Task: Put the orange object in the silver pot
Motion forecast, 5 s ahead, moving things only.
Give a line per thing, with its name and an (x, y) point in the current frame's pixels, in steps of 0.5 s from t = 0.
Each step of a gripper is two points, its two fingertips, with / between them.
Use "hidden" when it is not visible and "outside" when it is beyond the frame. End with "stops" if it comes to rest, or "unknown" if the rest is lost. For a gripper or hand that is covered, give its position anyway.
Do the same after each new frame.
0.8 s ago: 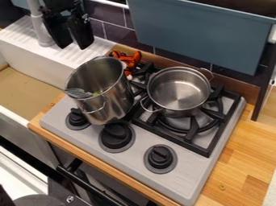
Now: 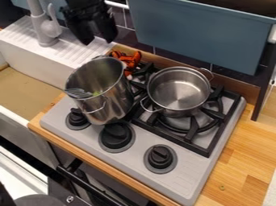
orange tiger plush toy: (127, 63) (127, 63) (127, 63) (127, 63) (127, 63) (125, 64) (123, 60) (136, 57) (158, 59) (177, 62) (180, 72)
black robot gripper: (88, 42)/(109, 40) (107, 45)/(128, 44) (116, 55)/(137, 56) (121, 64)/(141, 66) (123, 70)/(142, 74) (122, 70)/(135, 73) (119, 60)/(128, 62) (131, 52)/(141, 54) (153, 52)/(164, 54) (172, 53)/(184, 55) (173, 62)/(188, 63)

